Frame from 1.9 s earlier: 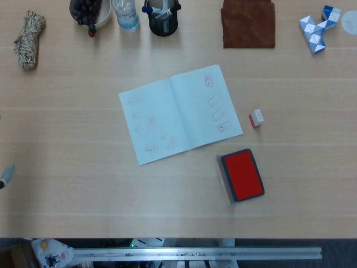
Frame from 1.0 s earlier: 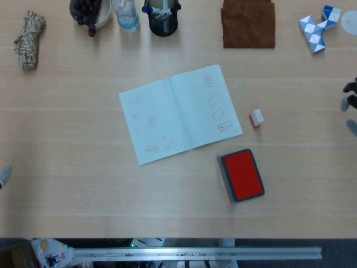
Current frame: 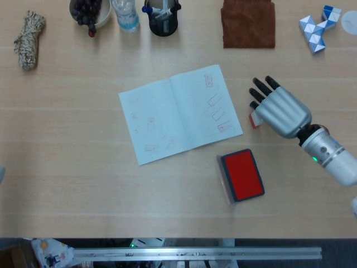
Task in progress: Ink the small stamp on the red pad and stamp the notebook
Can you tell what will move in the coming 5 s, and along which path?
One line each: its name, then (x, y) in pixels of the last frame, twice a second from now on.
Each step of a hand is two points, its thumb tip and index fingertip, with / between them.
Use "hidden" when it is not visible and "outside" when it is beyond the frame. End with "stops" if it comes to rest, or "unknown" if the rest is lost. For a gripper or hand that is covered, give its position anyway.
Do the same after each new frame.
small white and red stamp: (257, 118) (257, 118) (258, 119) (261, 122) (261, 122) (262, 122) (262, 122) (261, 123) (257, 129) (249, 157) (243, 167)
right robot hand: (267, 120)/(253, 108) (259, 119)/(245, 106) (264, 121)/(251, 111) (268, 123)/(256, 112) (267, 123)/(254, 113) (267, 123)/(255, 114) (267, 123)/(256, 115) (265, 123)/(255, 115) (262, 128)/(252, 120) (252, 158)/(240, 152) (246, 168)/(234, 164)

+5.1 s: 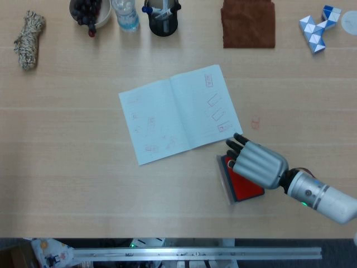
small white and red stamp: (242, 168) (241, 170) (242, 169) (242, 161) (234, 131) (227, 110) (223, 100) (209, 119) (200, 126) stops
right robot hand: (245, 169)/(233, 165) (245, 171)/(233, 167) (246, 171)/(234, 166) (246, 162)/(233, 157) (238, 131)/(227, 124) (231, 109)/(219, 101) (227, 100)/(215, 91) (213, 119)/(200, 112) (204, 126)/(191, 118) (204, 128)/(191, 123) (205, 128)/(192, 123)

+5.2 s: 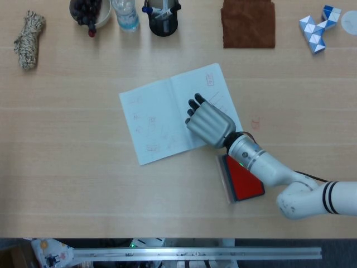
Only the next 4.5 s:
small white and red stamp: (202, 127) (202, 127) (203, 126) (215, 119) (244, 108) (262, 109) (266, 112) (268, 114) stops
right robot hand: (205, 128)/(192, 123) (205, 128)/(192, 123) (206, 127)/(193, 121) (219, 119)/(206, 112) (248, 108)/(236, 100) (266, 109)/(254, 100) (270, 111)/(259, 103) (273, 113)/(261, 105) (274, 112)/(261, 102) (292, 102)/(278, 82)

